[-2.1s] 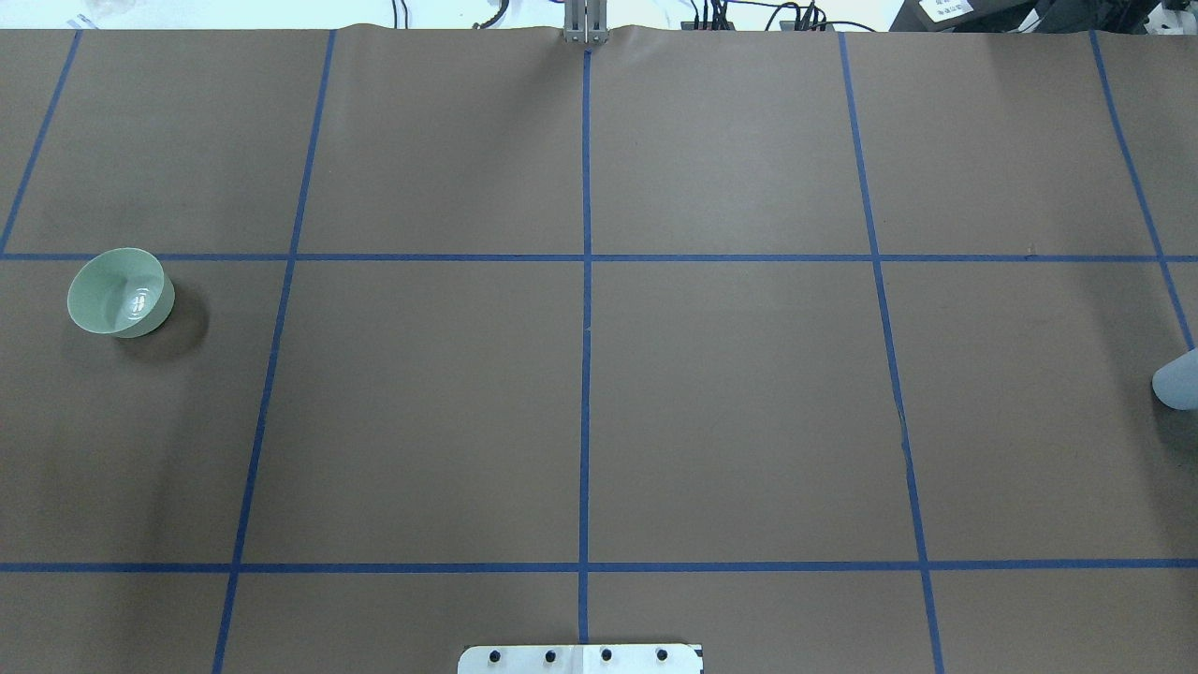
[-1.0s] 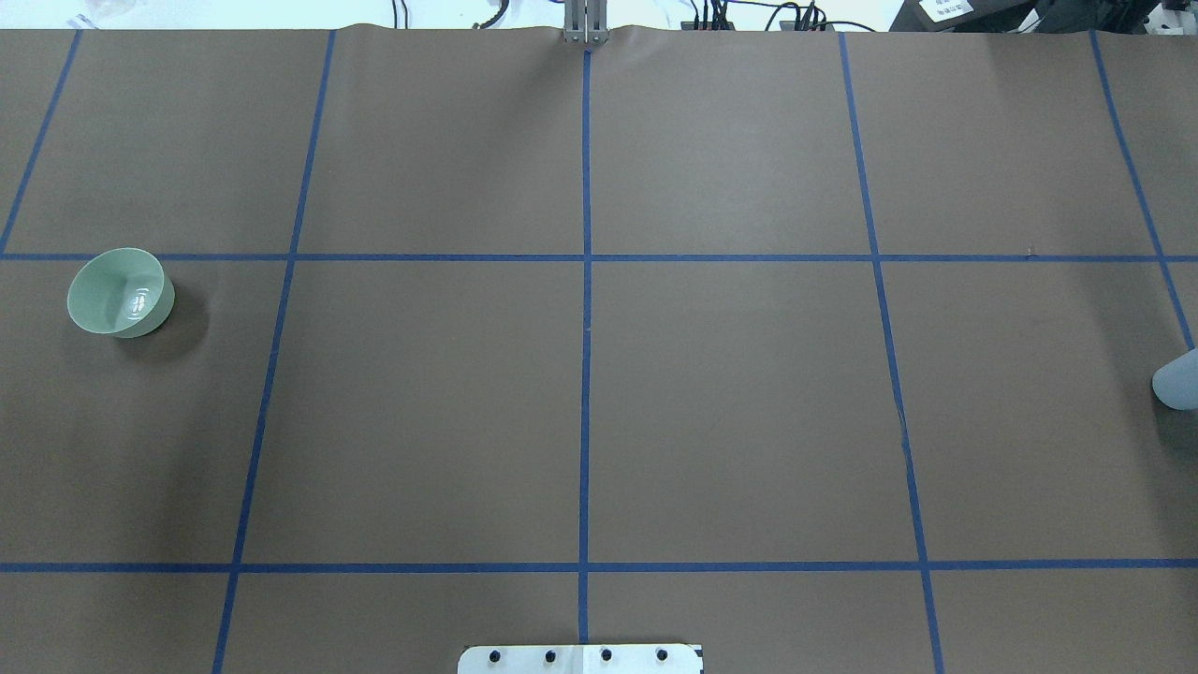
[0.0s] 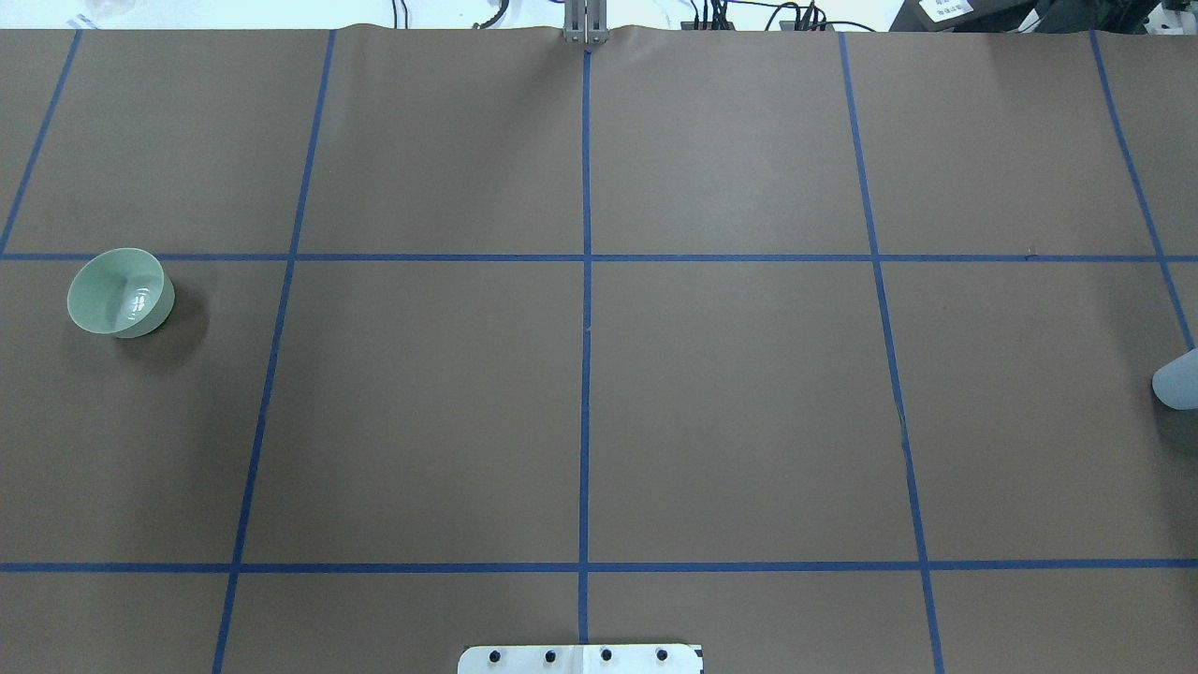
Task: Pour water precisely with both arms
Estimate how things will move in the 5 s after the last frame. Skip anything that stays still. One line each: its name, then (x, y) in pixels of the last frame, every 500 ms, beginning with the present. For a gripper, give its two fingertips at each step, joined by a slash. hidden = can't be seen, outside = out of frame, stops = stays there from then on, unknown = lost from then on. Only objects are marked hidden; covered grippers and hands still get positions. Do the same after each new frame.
pale green bowl: (122, 292) (122, 292) (122, 292) (121, 291) (157, 286) (263, 275) (368, 264) (513, 299) (584, 328) stops
robot's left gripper: outside outside/(10, 219) (16, 261)/(76, 273) (55, 278)/(94, 285) (91, 277)/(93, 277) (155, 248)/(156, 248) (314, 256)/(315, 256) (476, 296)/(477, 296) (543, 327)/(545, 326) (535, 331)/(547, 330) (492, 299)/(558, 297)

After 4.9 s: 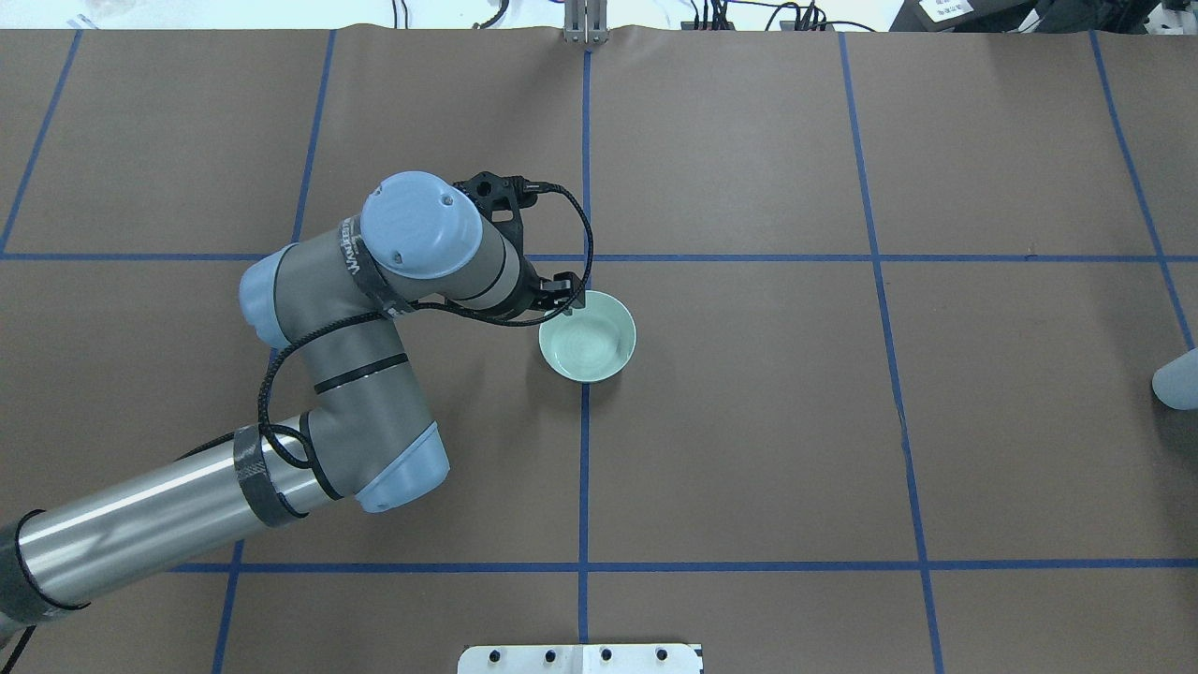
robot's left gripper: (504, 309)/(563, 306) (362, 271)/(438, 282) (99, 199)/(173, 230) outside outside stops
robot's right gripper: outside outside outside outside (1171, 287)/outside (1162, 316)/outside (1180, 345)/outside (1184, 358)/outside (1170, 371)/outside (1166, 378)/outside (1160, 378)/outside

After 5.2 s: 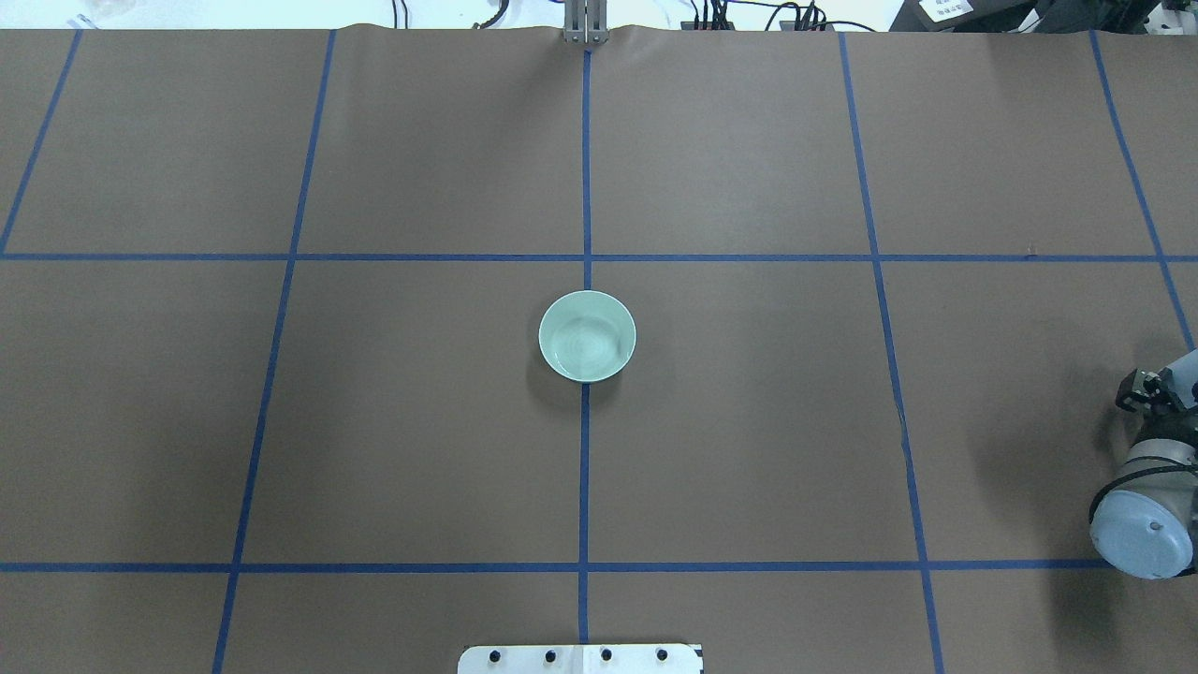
light blue cup: (1191, 378) (1191, 378) hidden hidden hidden hidden (1112, 259) (1006, 233) (886, 229) (779, 255) (696, 285)
robot's right gripper: (1166, 377)/outside (1182, 366)/outside outside outside outside (1186, 291)/outside (1084, 241)/(1141, 262) (991, 219)/(1051, 228) (847, 228)/(905, 220) (752, 264)/(802, 236) (675, 307)/(711, 263)

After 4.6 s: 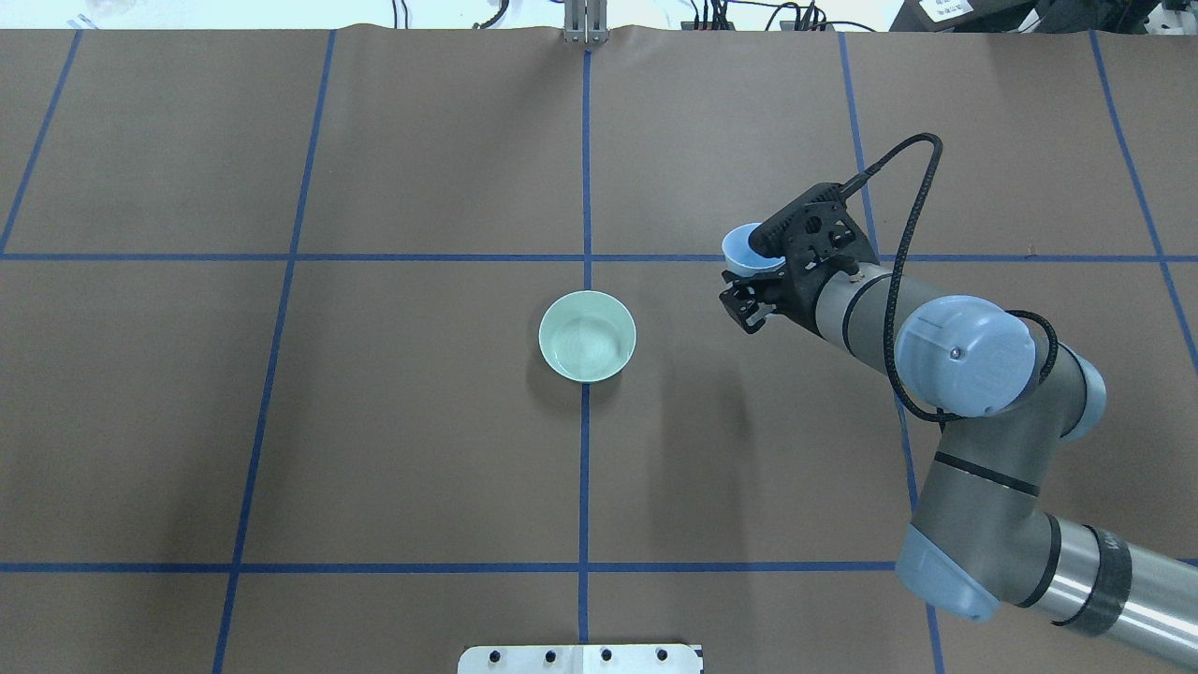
light blue cup: (752, 262) (685, 291) (662, 306) (648, 319) (644, 325) (641, 330) (640, 335) (638, 340) (631, 338) (612, 317) (626, 275)
robot's right gripper: (728, 276)/(775, 243) (661, 314)/(695, 268) (630, 328)/(660, 282) (627, 337)/(655, 289) (619, 338)/(647, 289) (613, 343)/(642, 294) (612, 354)/(640, 304) (612, 357)/(640, 307) (602, 355)/(632, 305) (584, 339)/(622, 297) (586, 279)/(636, 251)

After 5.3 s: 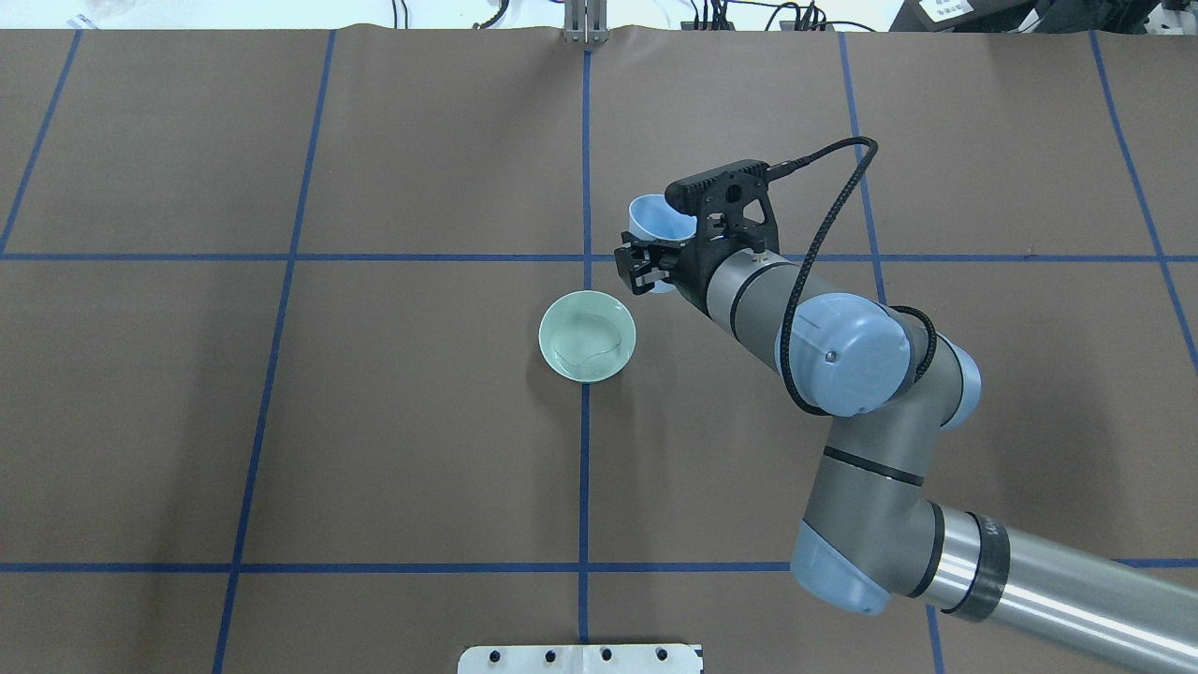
light blue cup: (659, 238) (784, 231) (911, 252) (981, 277) (998, 286) stops
robot's left gripper: outside outside outside outside outside outside outside outside outside outside (25, 172)/(99, 171)
robot's right gripper: (627, 240)/(680, 223) (744, 225)/(799, 220) (880, 251)/(935, 247) (950, 274)/(1003, 271) (962, 283)/(1029, 277) (968, 262)/(1040, 256) (991, 215)/(1066, 209) (1021, 193)/(1091, 185) (1076, 195)/(1145, 186) (1181, 194)/outside outside

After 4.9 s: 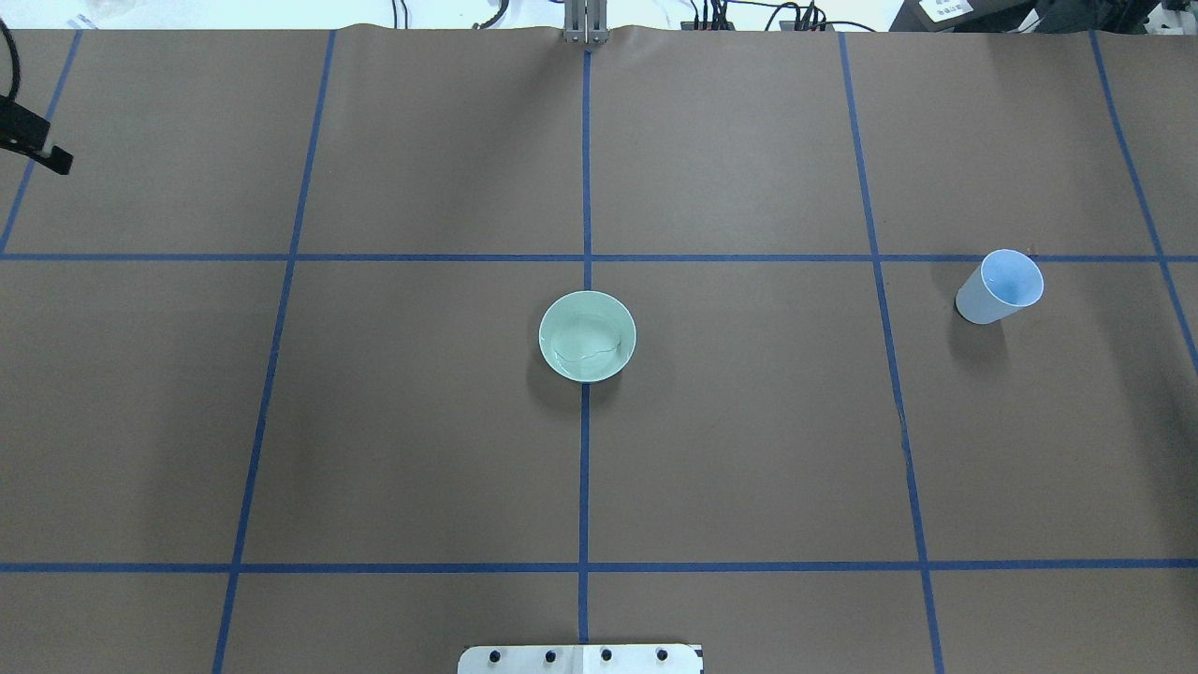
pale green bowl: (588, 335) (588, 335) (588, 335) (588, 335) (588, 335) (588, 335) (588, 335) (592, 335) (466, 318) (339, 300) (217, 308)
robot's left gripper: outside/(64, 168) (162, 199)/(236, 203) (286, 251)/(359, 256) (363, 278)/(436, 283) (456, 320)/(527, 329) (503, 338)/(572, 332) (518, 343)/(564, 338) (546, 337)/(547, 337) (495, 304)/(496, 304) (312, 286)/(313, 287) (160, 288)/(161, 288)

